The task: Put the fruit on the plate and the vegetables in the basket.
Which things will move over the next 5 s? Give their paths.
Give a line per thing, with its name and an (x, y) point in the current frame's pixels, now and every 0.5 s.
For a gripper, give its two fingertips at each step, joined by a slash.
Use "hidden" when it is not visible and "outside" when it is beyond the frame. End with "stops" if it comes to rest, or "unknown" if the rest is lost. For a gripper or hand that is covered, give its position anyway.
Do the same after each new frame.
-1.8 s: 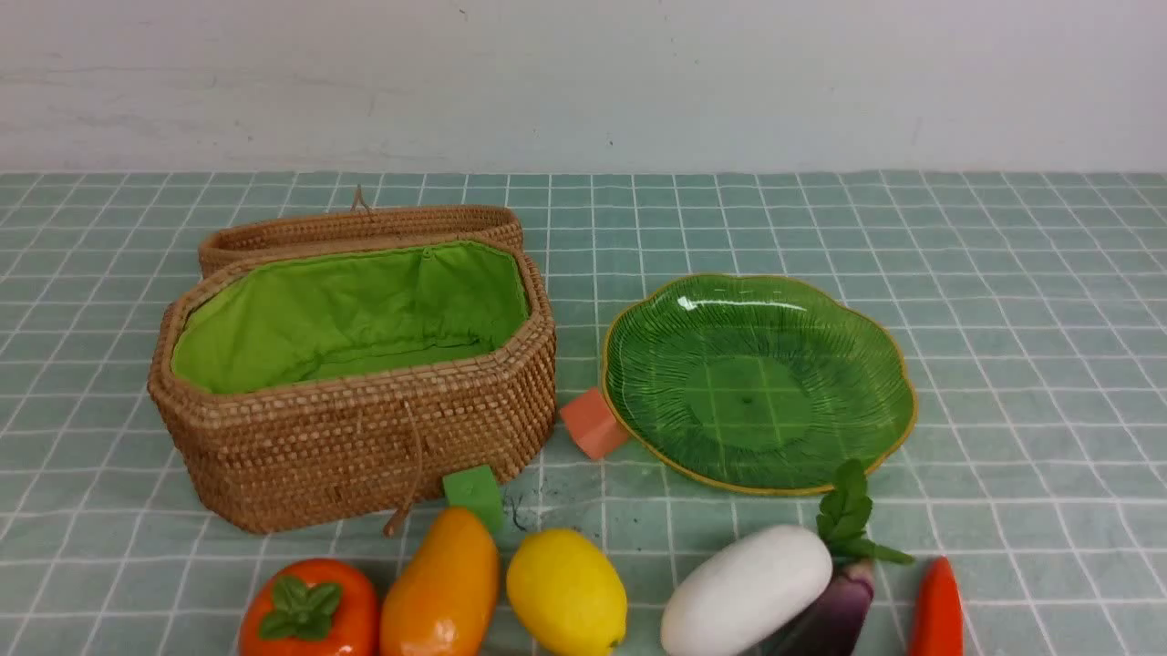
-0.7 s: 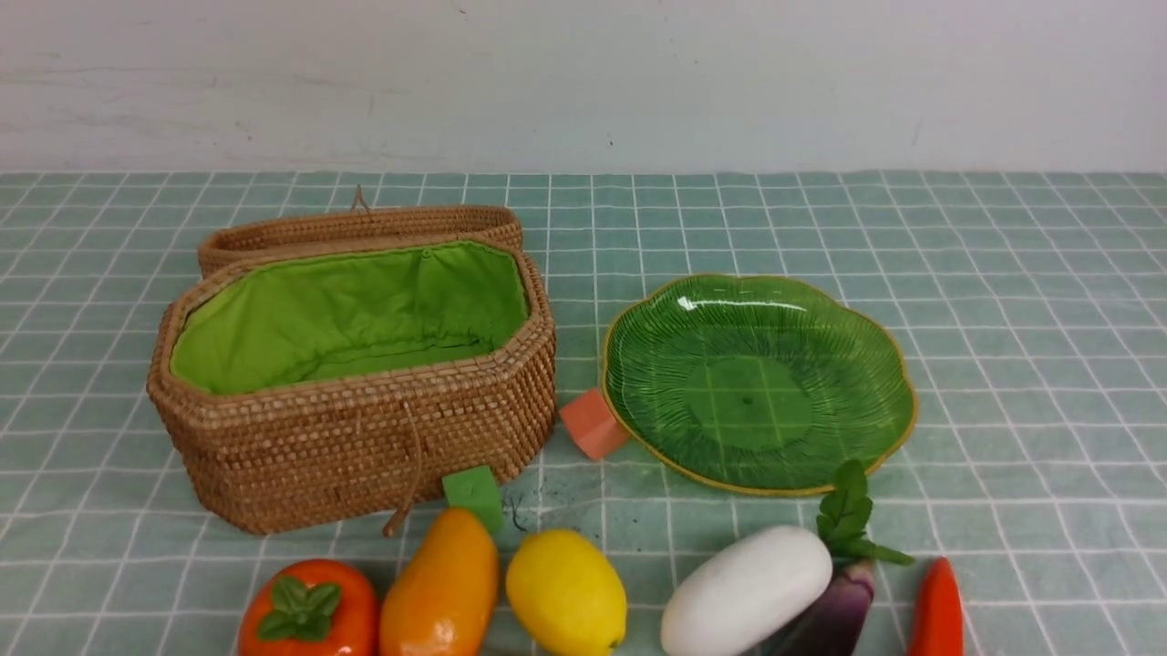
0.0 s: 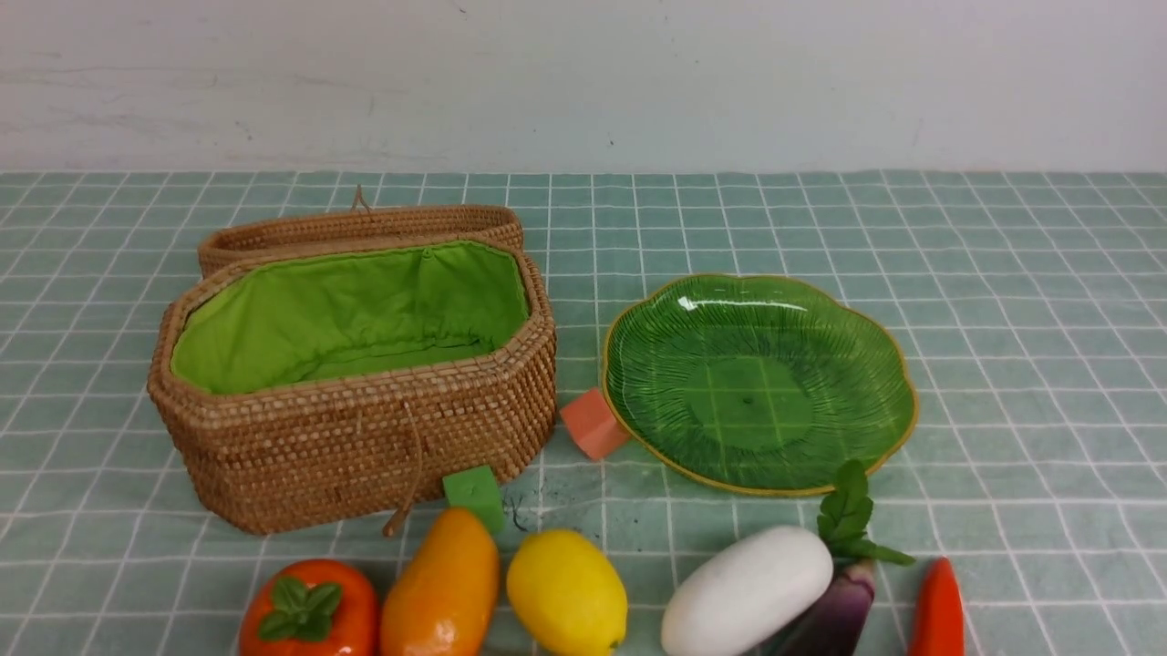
orange-red persimmon: (310, 618) (311, 618) (311, 618) (319, 596) (356, 487) (392, 377) (565, 314) (719, 356) (715, 386) (705, 391) (701, 393)
orange mango: (441, 590) (441, 590) (441, 590) (442, 591) (447, 591) (453, 592) (456, 592) (456, 592) (456, 592) (456, 592) (445, 564)
robot's left gripper: outside outside (89, 544)/(133, 516) (218, 654)/(306, 625) (273, 635)/(337, 607) (255, 574)/(324, 553) (534, 261)/(595, 248) (700, 360)/(756, 360) (644, 318)/(734, 328) (320, 389)/(427, 410) (388, 568)/(479, 578)

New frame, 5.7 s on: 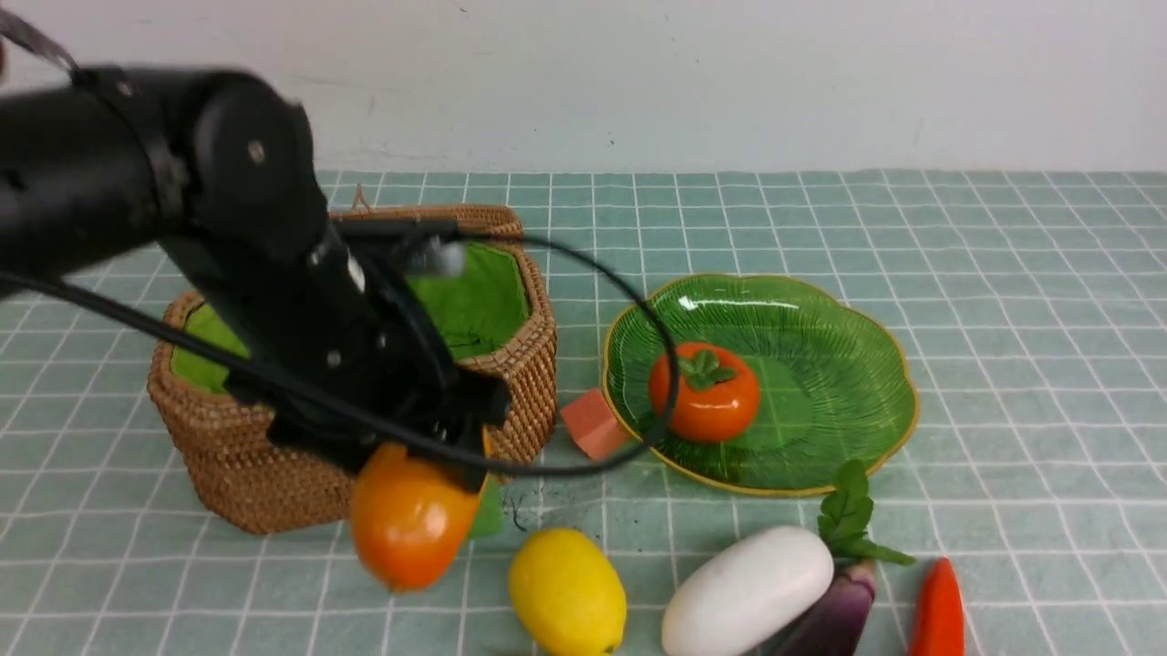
orange mango: (419, 501) (682, 317) (802, 274) (798, 354) (794, 375) (800, 374) (797, 375) stops
brown potato: hidden hidden hidden hidden hidden hidden hidden hidden hidden (349, 376) (391, 363)
robot's left gripper: (389, 468)/(473, 478) (685, 166)/(755, 157) (781, 293)/(845, 293) (727, 246)/(805, 250) (453, 210)/(540, 250) outside outside outside outside (292, 312)/(373, 266) (292, 250)/(362, 208)

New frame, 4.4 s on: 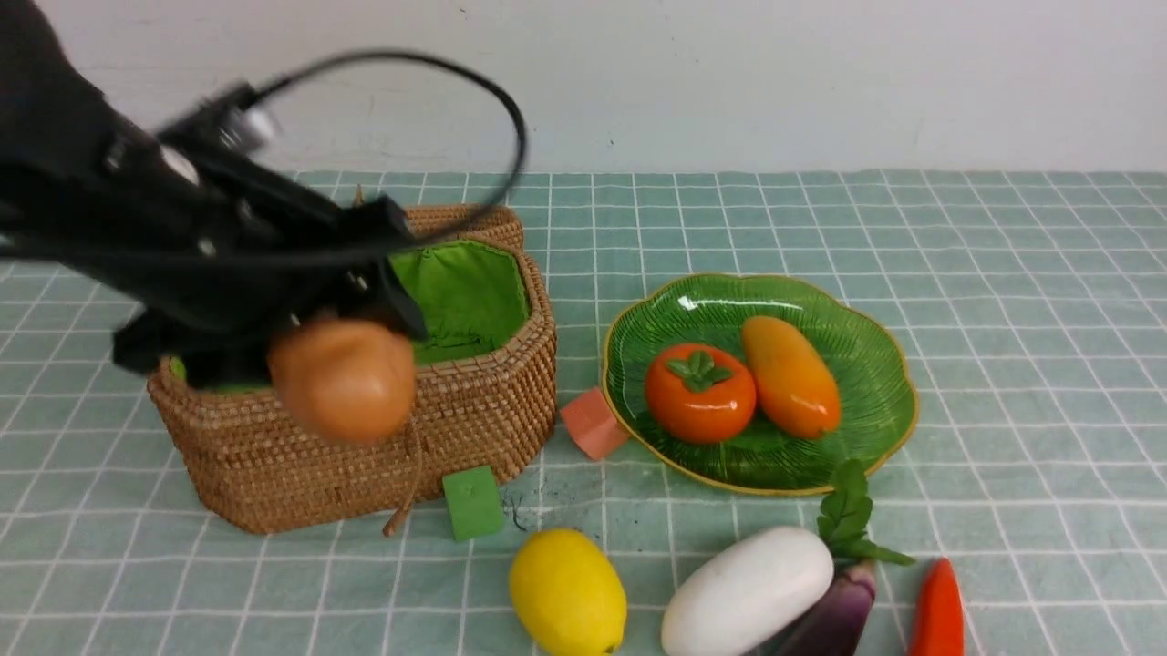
brown potato: (343, 377) (385, 365) (427, 352) (419, 350) (427, 356) stops
robot's left gripper: (331, 385)/(416, 342) (294, 254)/(360, 214) (243, 262)/(325, 232) outside outside outside outside outside stops

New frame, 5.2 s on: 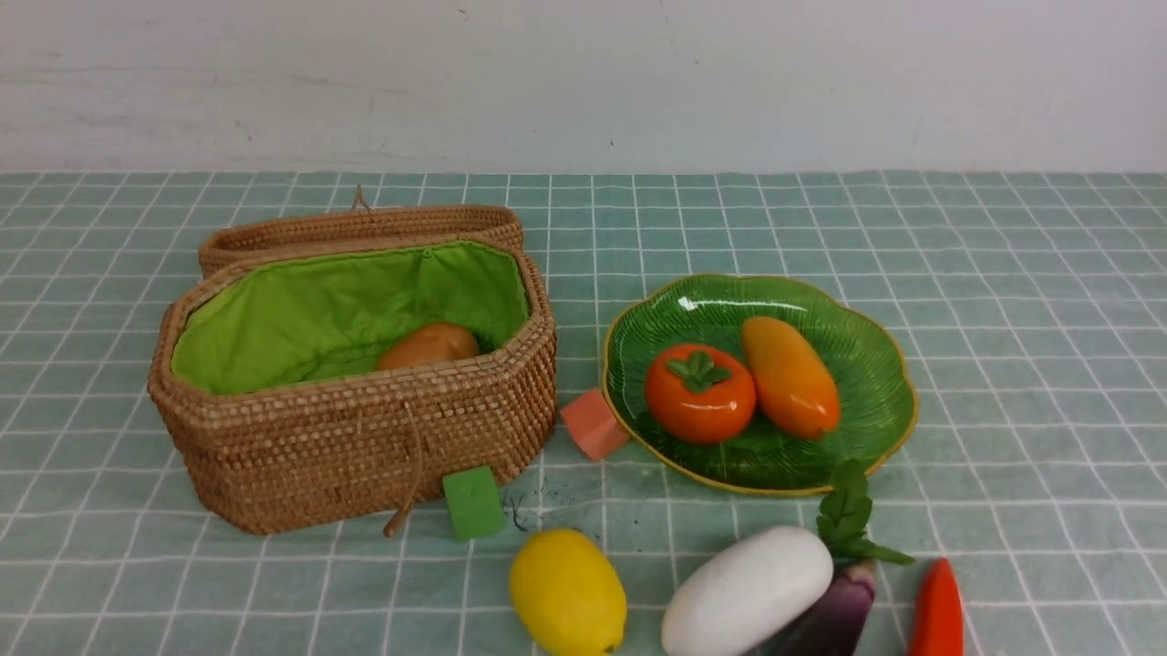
carrot with green leaves: (937, 629) (937, 629) (938, 630) (943, 618) (888, 450) (481, 168) (353, 298) (328, 388) stops
purple eggplant: (822, 625) (822, 625) (822, 625) (822, 625) (822, 625) (822, 625) (822, 625) (822, 625) (822, 625) (848, 634) (794, 466)
robot's right gripper: outside (1019, 638)/(1057, 644) (936, 624)/(1012, 642) (914, 639)/(961, 652) (862, 353)/(906, 355) (426, 96)/(463, 87) (320, 203)/(383, 152) (743, 197)/(834, 173) (844, 589)/(936, 645) (818, 619)/outside (836, 559)/(885, 574)

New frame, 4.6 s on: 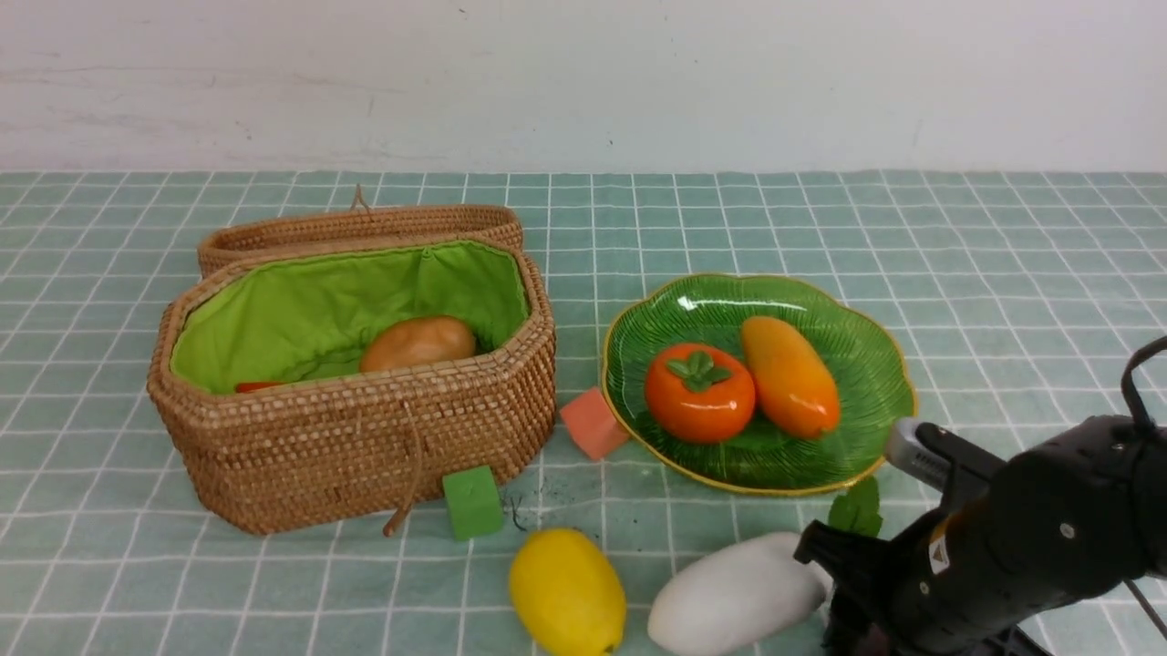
purple eggplant: (857, 638) (771, 403) (609, 306) (443, 301) (460, 301) (474, 301) stops
white radish with green leaves: (755, 587) (755, 584) (755, 583) (755, 583) (755, 583) (754, 586) (656, 477) (440, 236) (331, 236) (292, 370) (292, 370)
robot's right gripper: (829, 632)/outside (811, 439)/(860, 448) (457, 81)/(501, 81) (385, 190)/(476, 166) (678, 333)/(696, 248) (770, 628)/(744, 529) (754, 644)/(728, 558) (357, 192)/(392, 105) (316, 239)/(363, 174) (467, 295)/(529, 222) (546, 544)/(618, 492)

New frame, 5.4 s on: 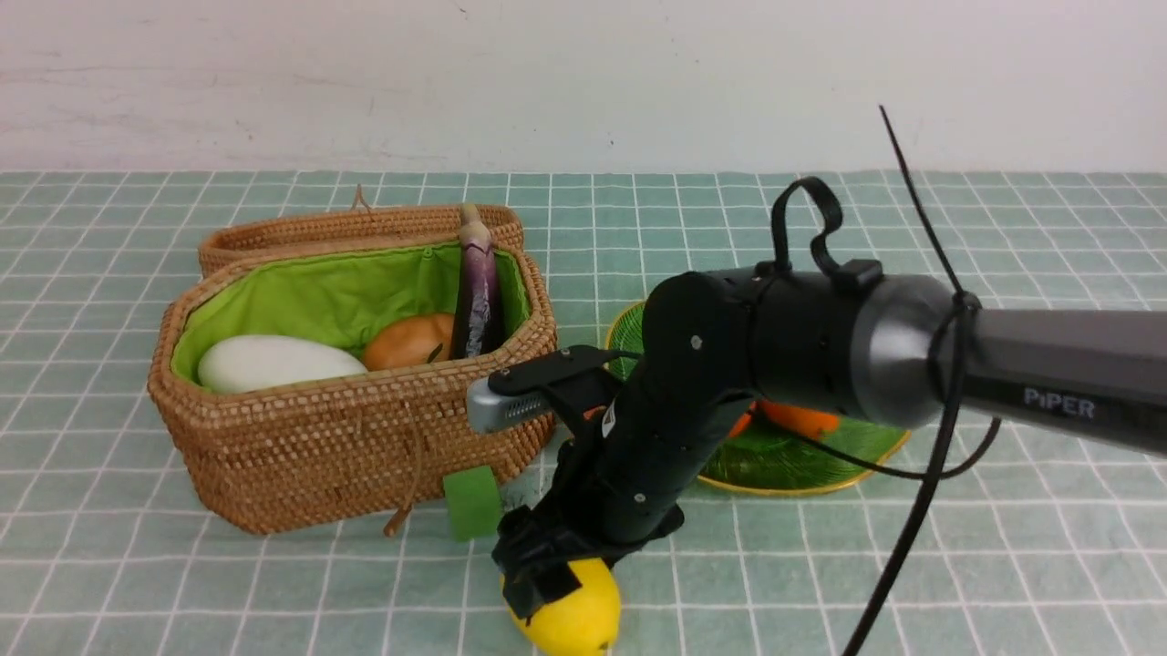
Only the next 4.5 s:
orange mango: (790, 377) (790, 377) (791, 374) (801, 366) (815, 364) stops
yellow lemon: (563, 598) (636, 508) (756, 381) (795, 409) (791, 429) stops
robot's right gripper: (520, 605)/(591, 562) (538, 546)/(595, 496) (757, 378)/(817, 344) (765, 380)/(840, 341) (1025, 290)/(1033, 287) (1145, 256)/(1145, 256) outside outside stops

